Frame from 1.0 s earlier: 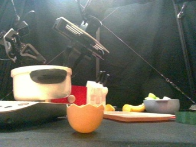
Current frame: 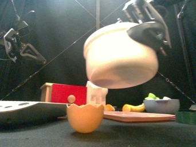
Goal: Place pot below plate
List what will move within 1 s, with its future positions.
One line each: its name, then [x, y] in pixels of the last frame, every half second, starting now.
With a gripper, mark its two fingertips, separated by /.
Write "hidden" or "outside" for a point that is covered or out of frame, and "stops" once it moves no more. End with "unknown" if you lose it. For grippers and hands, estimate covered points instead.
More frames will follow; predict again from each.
white pot with dark handles: [122, 55] [168, 81] [168, 106]
right gripper: [143, 56]/[140, 58] [168, 78]/[165, 80] [164, 93]/[161, 95]

